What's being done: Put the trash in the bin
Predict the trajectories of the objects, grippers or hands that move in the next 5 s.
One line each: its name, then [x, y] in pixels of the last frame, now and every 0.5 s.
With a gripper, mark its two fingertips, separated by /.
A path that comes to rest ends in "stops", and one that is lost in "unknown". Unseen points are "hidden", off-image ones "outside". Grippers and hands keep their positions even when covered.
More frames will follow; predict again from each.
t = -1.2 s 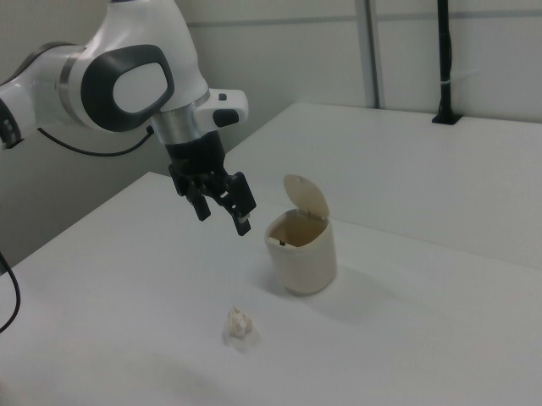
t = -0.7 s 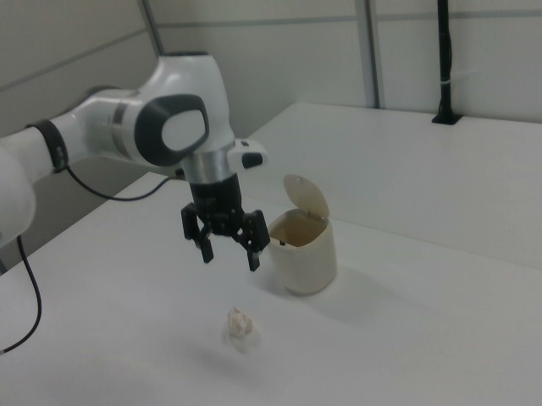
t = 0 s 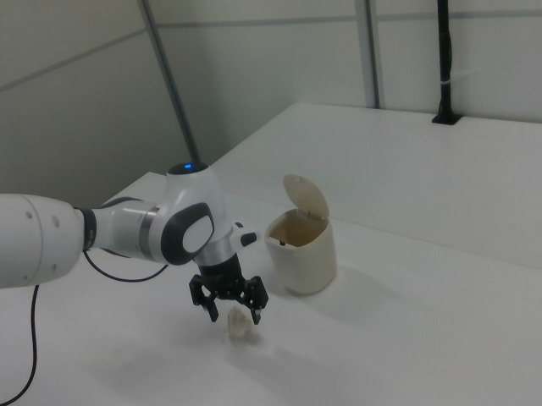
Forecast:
crumpled white paper: [240, 327] [249, 285] [257, 244] hidden hidden hidden hidden hidden hidden hidden hidden
gripper: [256, 320]/[217, 318] [255, 326]/[232, 325] [261, 270]/[245, 271] [283, 204]/[268, 204] [302, 224]/[268, 221] [245, 228]/[212, 218] [229, 230]/[200, 215] [232, 235]/[202, 220] [234, 236]/[204, 221] [240, 240]/[210, 224] [245, 244]/[215, 227]

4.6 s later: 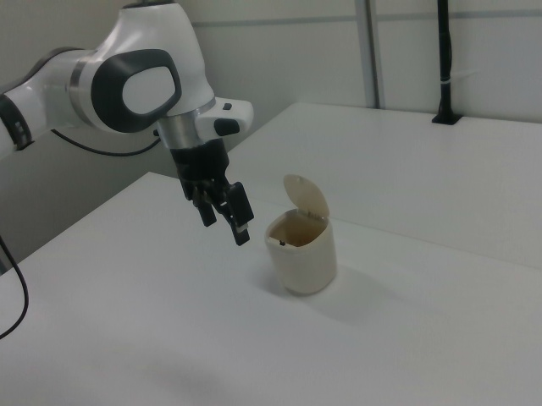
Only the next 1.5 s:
gripper: [243, 241]/[213, 225] [245, 248]/[215, 230] [251, 251]/[222, 233] unknown

